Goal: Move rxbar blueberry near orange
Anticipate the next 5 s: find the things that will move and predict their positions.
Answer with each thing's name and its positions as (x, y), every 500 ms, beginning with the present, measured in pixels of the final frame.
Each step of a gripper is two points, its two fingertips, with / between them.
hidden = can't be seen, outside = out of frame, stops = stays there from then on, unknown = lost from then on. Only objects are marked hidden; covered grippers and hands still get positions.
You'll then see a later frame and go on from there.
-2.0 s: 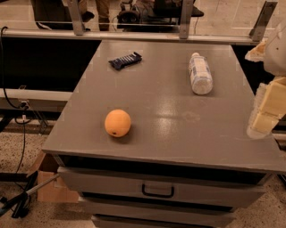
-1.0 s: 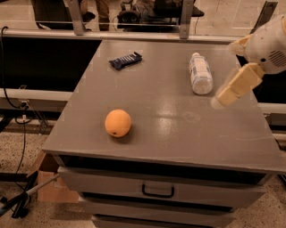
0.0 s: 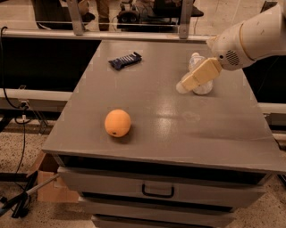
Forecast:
robot gripper with cream fingers: (180, 88)/(208, 41) (171, 83)/(203, 41) (155, 76)/(193, 43) (140, 78)/(179, 48) (131, 78)/(170, 50) (125, 78)/(163, 51) (120, 77)/(158, 51) (116, 75)/(153, 50) (112, 72)/(147, 49) (109, 68)/(142, 49) (109, 68)/(139, 50)

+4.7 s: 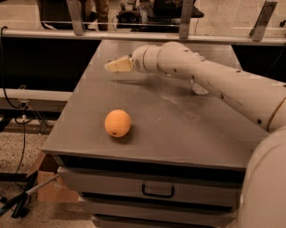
dark blue rxbar snack bar: (126, 61) (126, 61) (126, 61) (128, 59) (132, 58) (146, 54) (152, 60) (158, 82) (163, 105) (162, 118) (156, 126)
robot gripper with cream fingers: (107, 67)/(140, 49) (109, 68)/(139, 50) (111, 68)/(137, 52) (118, 64)/(127, 56) (126, 62)/(133, 55) (142, 59)/(153, 47) (150, 65)/(159, 47) (157, 89)/(161, 68) (164, 113)/(163, 89) (163, 128)/(162, 102) (155, 135)/(158, 109)

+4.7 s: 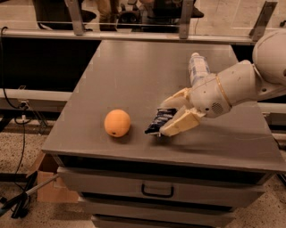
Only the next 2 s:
dark blue rxbar snack bar: (162, 122) (152, 128) (150, 133) (152, 136) (152, 136)
robot gripper with cream fingers: (162, 131)/(161, 106) (151, 136)/(156, 111) (145, 142)/(162, 102) (152, 138)/(180, 86) (177, 115)/(214, 67)

